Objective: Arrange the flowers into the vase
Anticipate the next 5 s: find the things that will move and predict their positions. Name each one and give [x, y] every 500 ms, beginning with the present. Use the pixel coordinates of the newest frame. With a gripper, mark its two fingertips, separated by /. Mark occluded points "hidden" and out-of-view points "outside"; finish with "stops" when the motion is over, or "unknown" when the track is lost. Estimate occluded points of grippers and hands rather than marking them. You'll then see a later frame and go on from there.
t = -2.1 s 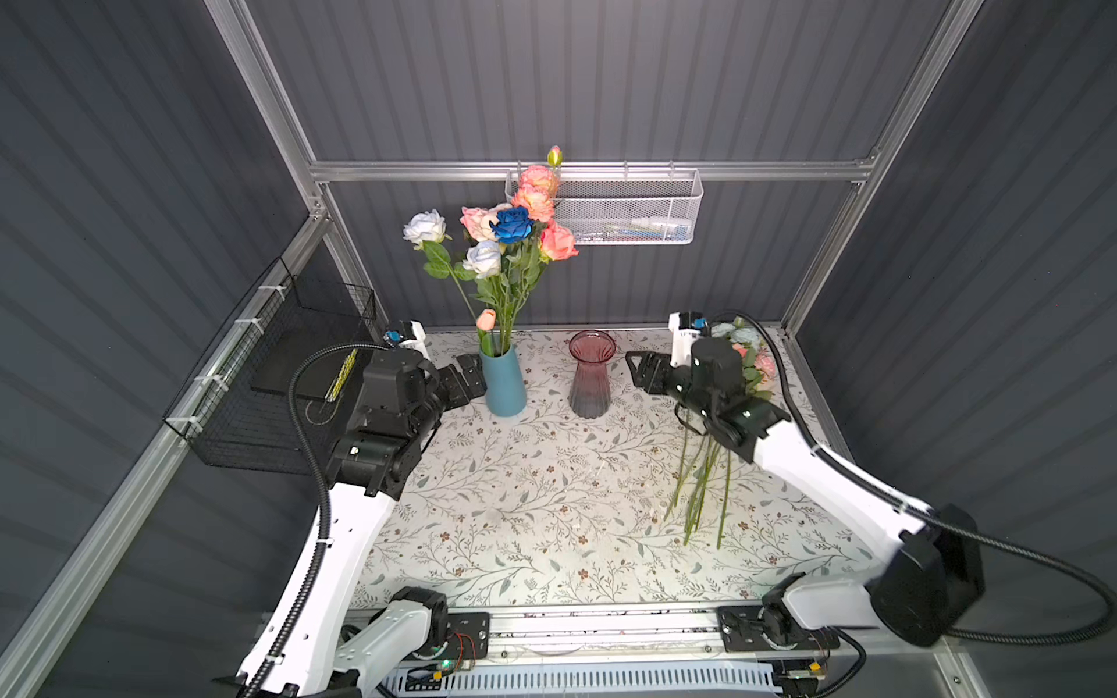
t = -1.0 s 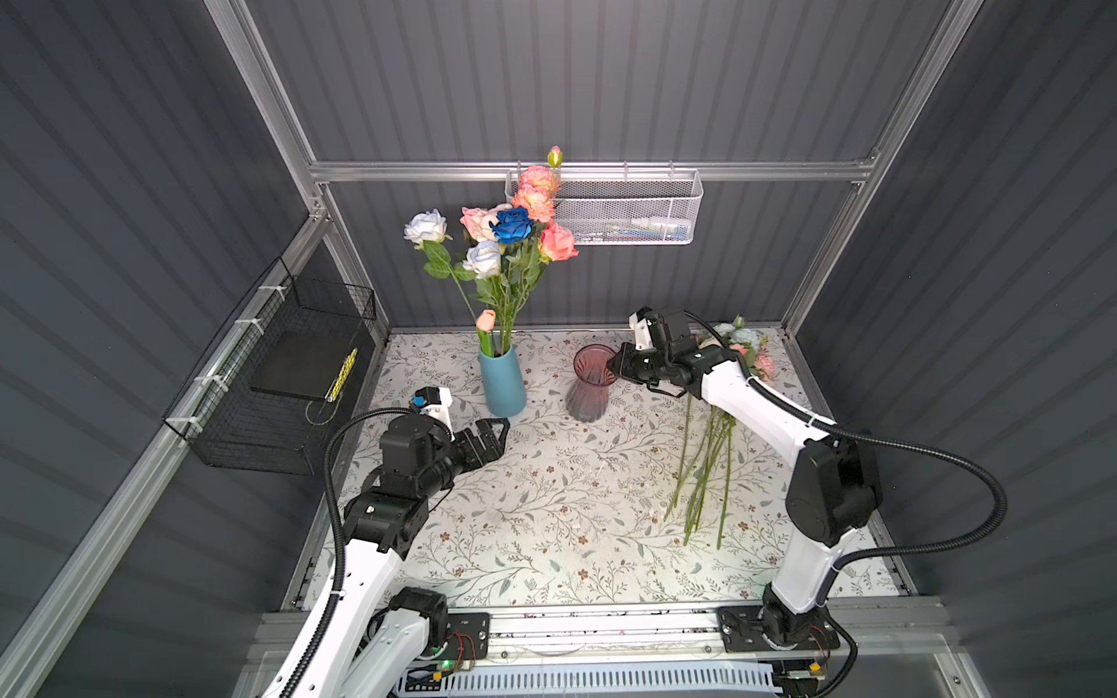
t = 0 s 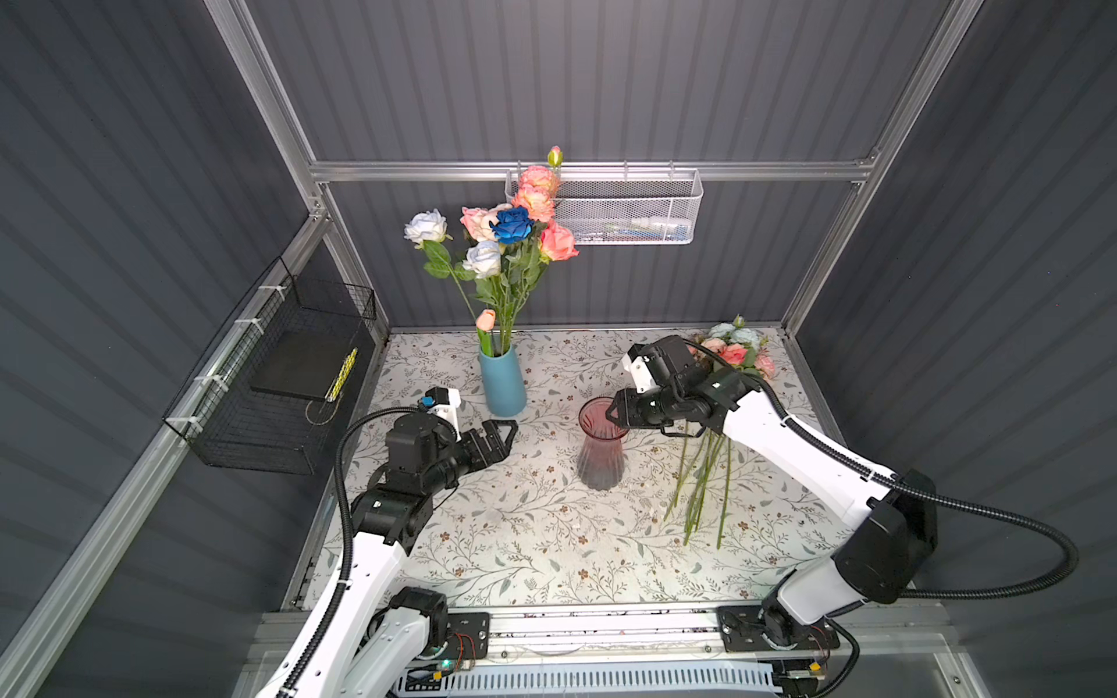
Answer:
peach flower stem with two blooms: [689, 415] [689, 415] [689, 415] [686, 415] [678, 381] [707, 297] [616, 253] [595, 354] [605, 364] stops
robot's right gripper: [606, 415]/[623, 416] [665, 382]/[689, 387] [675, 404]/[697, 413] [676, 411]/[686, 414] [673, 385]/[675, 386] [684, 331]/[686, 330] [609, 301]/[611, 300] [592, 363]/[603, 358] [629, 362]/[657, 353] [719, 369]/[744, 376] [696, 428]/[713, 435]

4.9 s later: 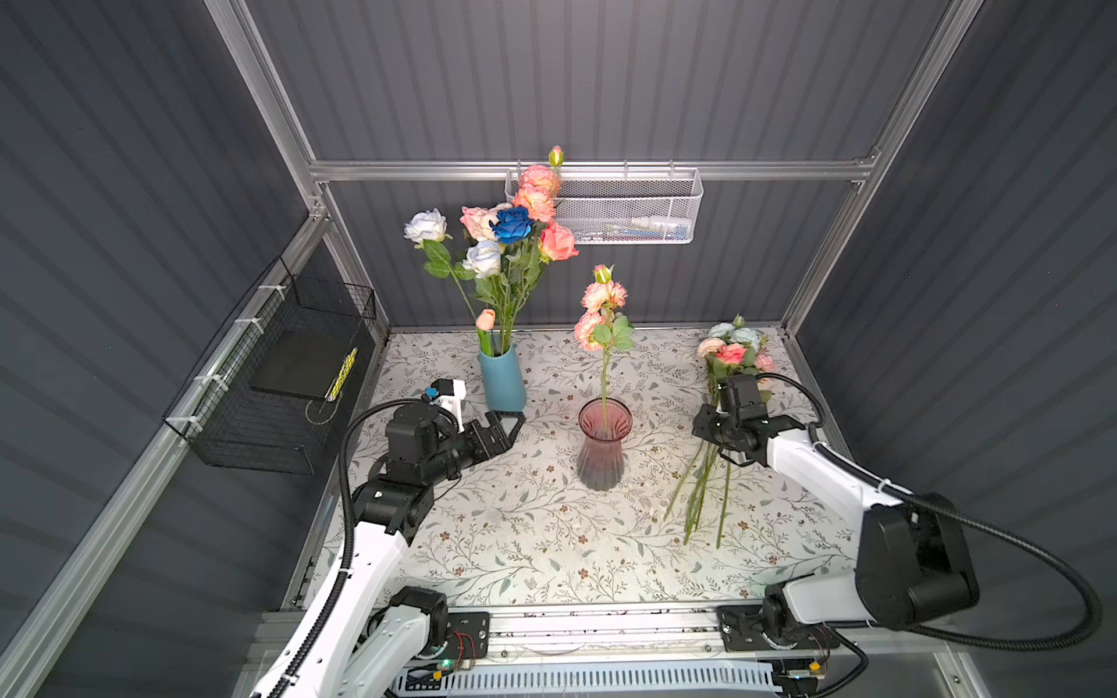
cream flower stem with two blooms: [703, 422] [703, 422] [707, 397] [708, 365] [655, 329] [570, 339] [529, 358] [529, 359] [528, 336] [559, 272] [571, 321]
robot's left gripper: [491, 430]/[522, 416] [490, 433]/[521, 419] [490, 434]/[521, 420] [490, 434]/[521, 420] [497, 396]/[525, 397] [527, 378]/[540, 391] [543, 383]/[555, 397] [545, 383]/[552, 390] [544, 357]/[545, 358] [584, 291]/[587, 292] [584, 335]/[587, 337]
robot's right gripper: [695, 421]/[712, 428] [694, 430]/[707, 436] [694, 436]/[696, 437] [706, 395]/[707, 395] [690, 383]/[691, 382] [557, 416]/[558, 414] [541, 421]/[542, 419] [538, 429]/[539, 427] [574, 431]/[588, 409] [661, 410]/[677, 390] [665, 411]/[685, 394]

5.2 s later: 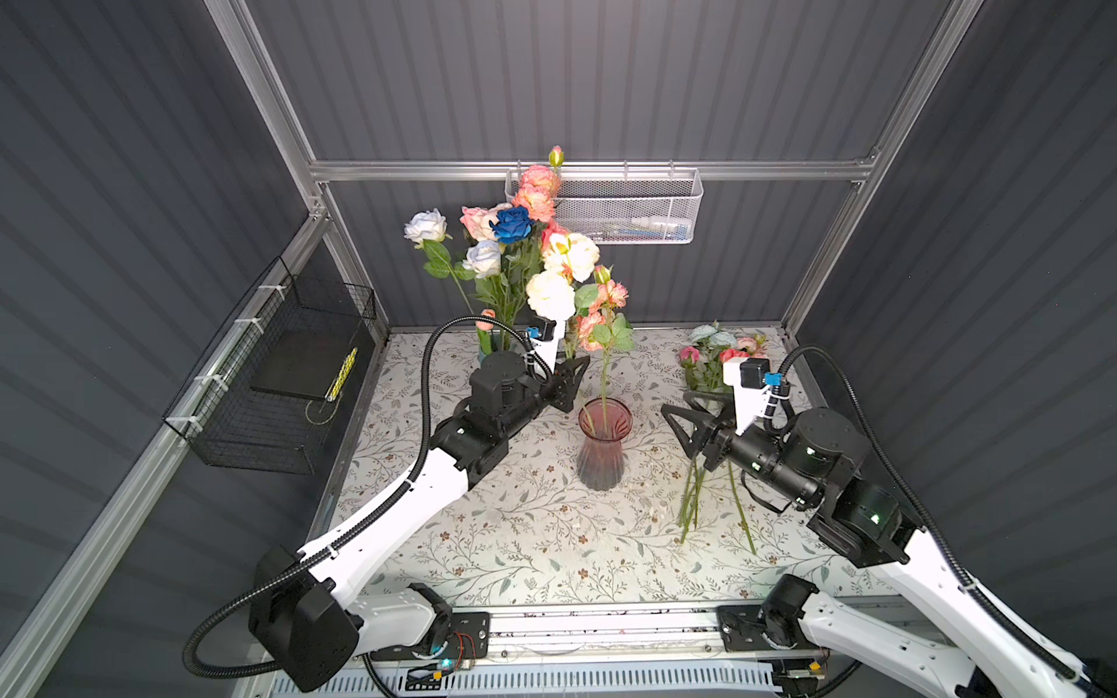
cream flower stem with two blooms: [574, 344] [561, 362] stops
bright pink rose: [693, 433] [693, 433] [693, 433] [690, 432] [686, 431] [686, 387] [713, 322] [667, 273] [621, 346] [634, 373] [634, 371]
robot's left gripper: [574, 352]/[587, 357] [540, 345]/[583, 358] [512, 370]/[555, 383] [512, 409]/[551, 419] [510, 410]/[550, 421] [506, 420]/[545, 429] [500, 428]/[540, 436] [496, 438]/[536, 444] stops
robot's right gripper: [662, 407]/[683, 394] [671, 398]/[695, 398] [692, 418]/[714, 428] [684, 406]/[699, 411] [684, 412]/[685, 412] [683, 374]/[685, 374] [702, 335]/[704, 335] [646, 296]/[648, 295] [611, 359]/[618, 356] [629, 396]/[654, 387] [674, 436]/[695, 436]

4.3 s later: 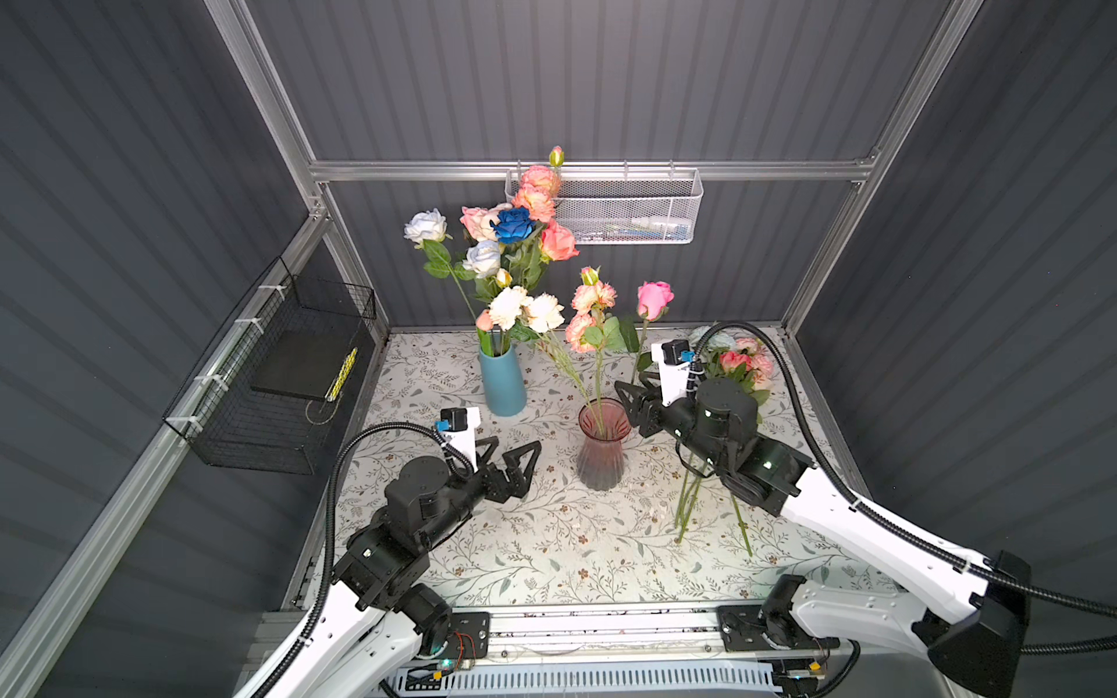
coral rose: [733, 447] [733, 447] [733, 447] [742, 438] [765, 415] [787, 393] [737, 302] [669, 294] [634, 331] [621, 356] [616, 366]
robot's right gripper: [615, 384]/[638, 375] [649, 433]/[674, 426] [725, 438]/[740, 446] [722, 452]/[735, 458] [729, 451]/[731, 452] [752, 412]/[754, 413] [688, 346]/[690, 345] [616, 317]/[618, 316] [595, 389]/[616, 379] [638, 418]/[661, 409] [694, 410]/[718, 419]

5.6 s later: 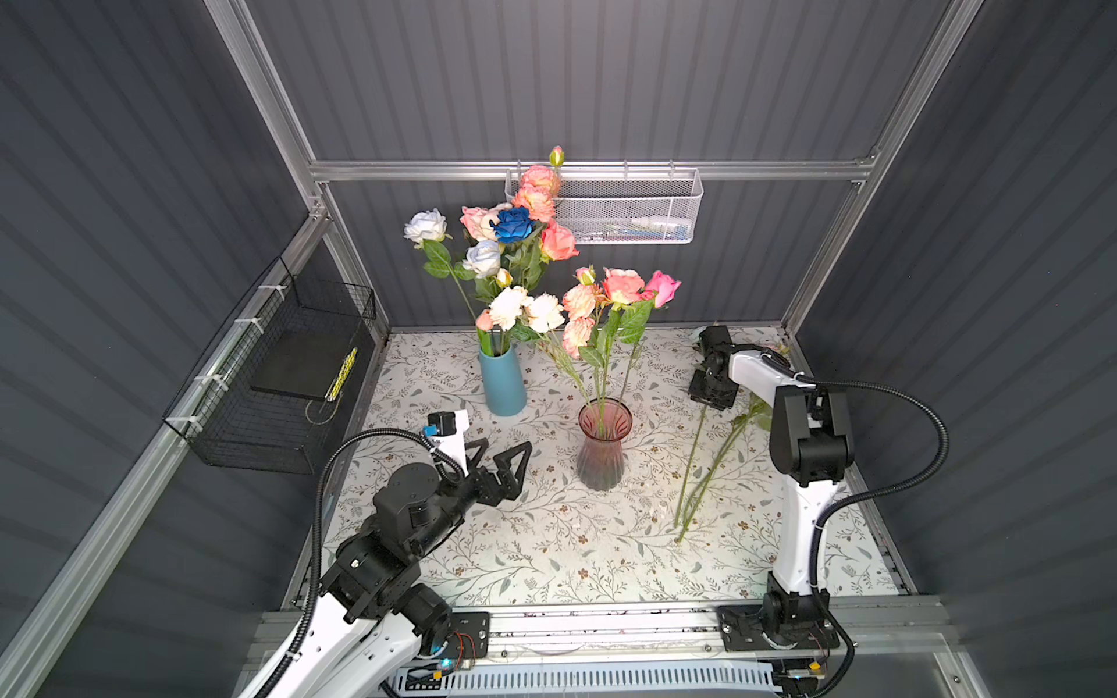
pale blue flower stem: [703, 419] [703, 421] [702, 398] [703, 352] [668, 257] [598, 225] [577, 329] [569, 348] [531, 361] [538, 354] [538, 354]
robot's right gripper: [697, 400]/[711, 405] [705, 407]/[706, 408] [703, 386]/[704, 386] [696, 373]/[698, 373] [655, 314]/[656, 312] [604, 294]/[606, 292] [592, 369]/[593, 368] [594, 384]/[605, 378] [628, 392]/[653, 378] [713, 407]/[737, 419] [726, 432]/[746, 446]

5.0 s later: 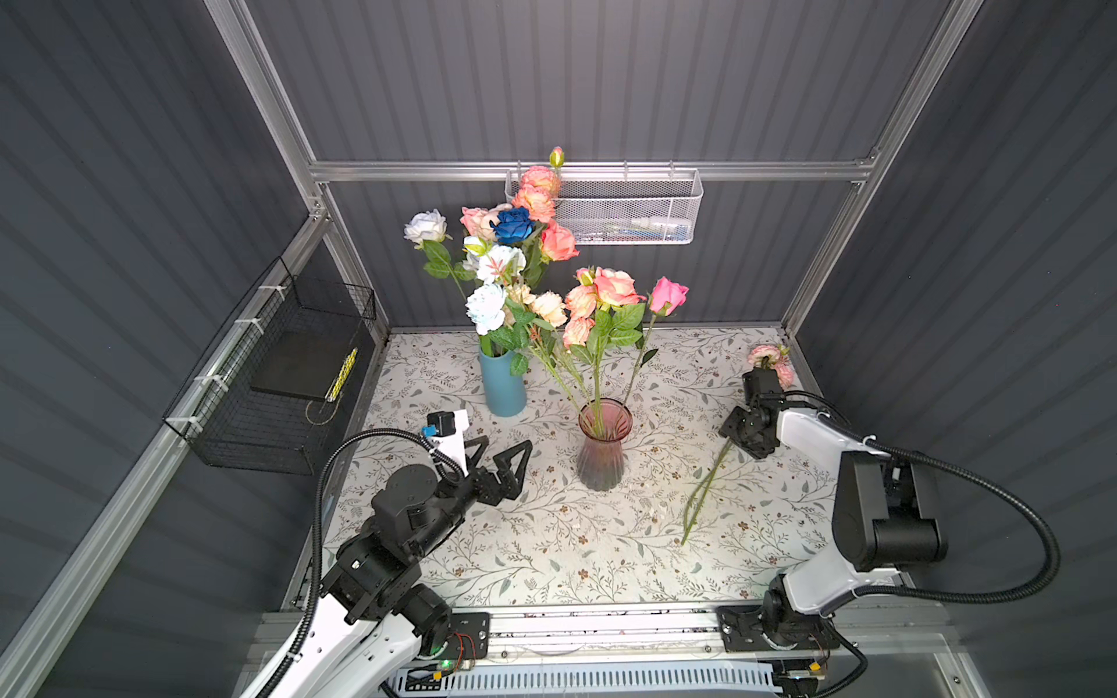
pale blush rose: [733, 448] [708, 442] [695, 457] [695, 456] [695, 455] [696, 470] [698, 473] [697, 470] [700, 433] [741, 381] [708, 266]
small pink flower spray: [733, 436] [708, 427] [684, 431] [687, 431] [691, 431] [696, 442] stops
robot's right gripper: [726, 432]/[746, 446] [713, 431]/[714, 432] [692, 439]/[712, 442] [686, 440]/[697, 442] [696, 429]/[697, 429] [689, 436]/[707, 440] [689, 421]/[701, 424] [693, 430]/[695, 430] [707, 386]/[709, 386] [746, 352]/[747, 352] [713, 239]/[715, 238]

